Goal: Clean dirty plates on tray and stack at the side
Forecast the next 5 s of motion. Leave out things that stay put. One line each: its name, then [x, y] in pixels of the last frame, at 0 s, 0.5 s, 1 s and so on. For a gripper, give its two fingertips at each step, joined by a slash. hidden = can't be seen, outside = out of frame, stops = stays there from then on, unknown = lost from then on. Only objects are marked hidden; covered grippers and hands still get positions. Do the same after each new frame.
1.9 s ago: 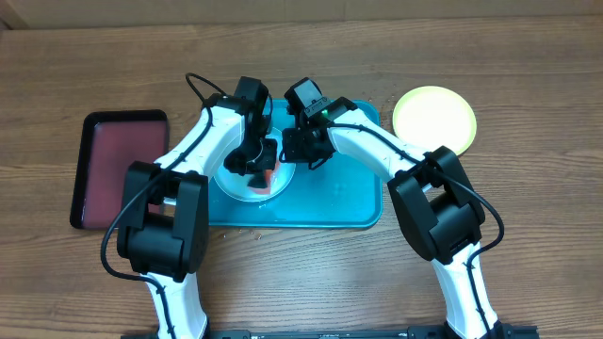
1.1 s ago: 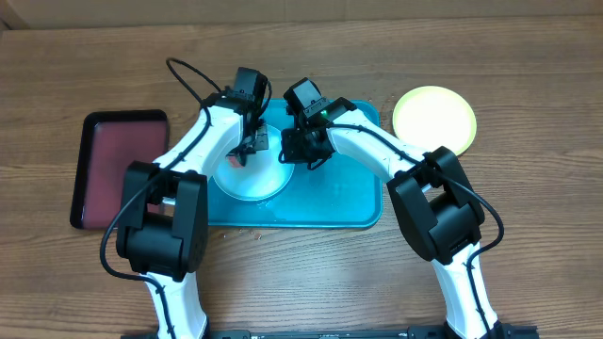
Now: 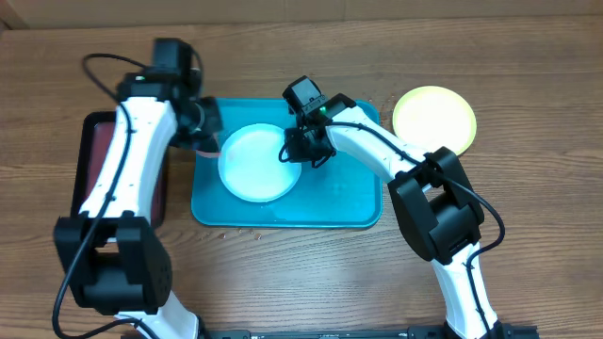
light blue plate: [259, 163] [269, 147] [268, 117] [267, 103] [282, 121] [341, 92] [399, 106] [436, 125] stops
pink and green sponge: [206, 143] [154, 150] [148, 152] [145, 154] [145, 154] [145, 154] [145, 154] [145, 154] [139, 157] [129, 162] [127, 166]
robot's left gripper: [209, 131]/[209, 131] [148, 139]/[149, 139] [138, 142]/[138, 142] [138, 143]/[139, 143] [139, 144]/[139, 144] [139, 144]/[139, 144] [139, 144]/[139, 144] [139, 144]/[139, 143] [136, 139]/[136, 139] [113, 164]/[113, 164] [111, 173]/[133, 151]
robot's right gripper: [301, 154]/[301, 154] [309, 121]/[309, 121] [291, 102]/[291, 102] [280, 89]/[280, 89] [299, 106]/[299, 106] [405, 82]/[405, 82] [479, 107]/[479, 107] [471, 120]/[484, 126] [430, 119]/[457, 132] [344, 131]/[376, 134] [328, 137]/[366, 140]

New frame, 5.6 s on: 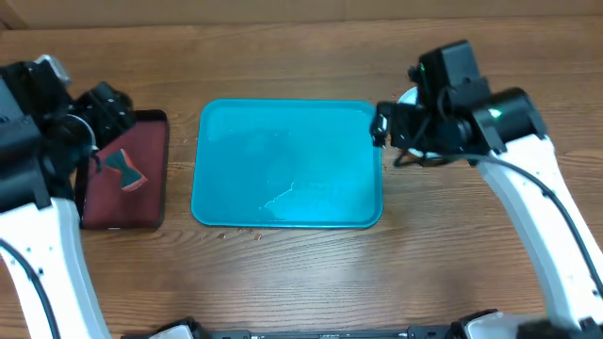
robot's left gripper: [101, 122]/[135, 98] [149, 156]/[195, 135] [148, 160]/[194, 135] [160, 168]/[203, 145] [170, 183]/[210, 162] [174, 191]/[213, 170] stops
robot's right gripper: [374, 132]/[424, 138] [406, 179]/[462, 184] [405, 176]/[460, 182] [407, 183]/[462, 188] [419, 186]/[474, 193] [461, 203]/[508, 214] [449, 191]/[494, 196] [441, 186]/[483, 188] stops

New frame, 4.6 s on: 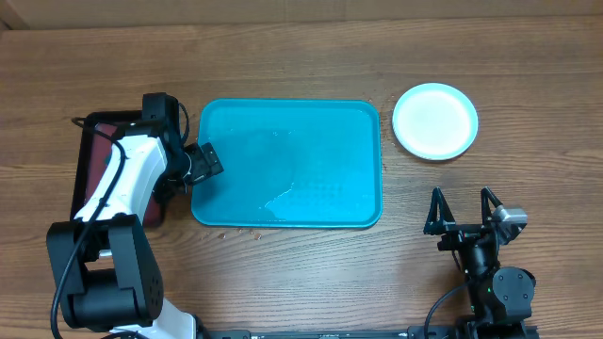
robot's left gripper: [174, 191]/[213, 170] [174, 192]/[212, 171] [182, 192]/[222, 174] [186, 200]/[229, 189] [177, 196]/[224, 190] [174, 200]/[222, 199] [163, 201]/[212, 197] [158, 201]/[208, 197] stops

